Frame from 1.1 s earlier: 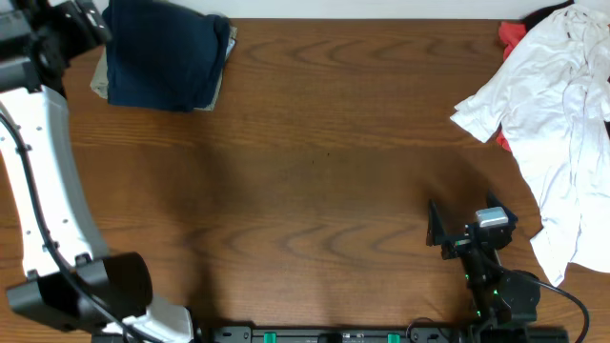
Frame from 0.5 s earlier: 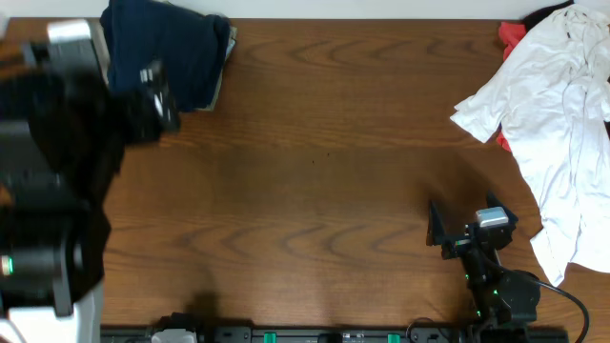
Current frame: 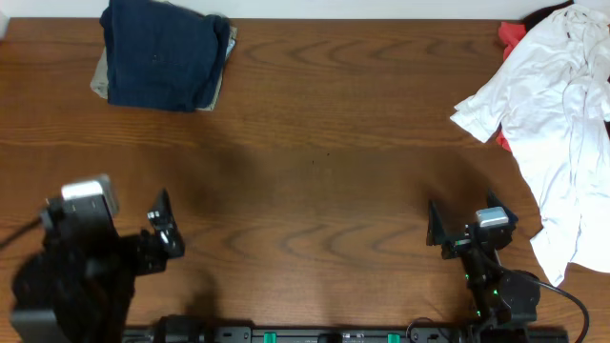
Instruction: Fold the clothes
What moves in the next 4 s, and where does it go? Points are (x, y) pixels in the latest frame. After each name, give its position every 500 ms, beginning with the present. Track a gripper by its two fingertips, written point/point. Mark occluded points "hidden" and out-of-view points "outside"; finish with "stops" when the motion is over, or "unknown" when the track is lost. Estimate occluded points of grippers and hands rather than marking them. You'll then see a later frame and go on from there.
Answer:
left gripper: (76, 197)/(165, 189) (122, 198)/(183, 189) (136, 197)/(194, 188) (132, 198)/(190, 189) (139, 197)/(195, 189) stops

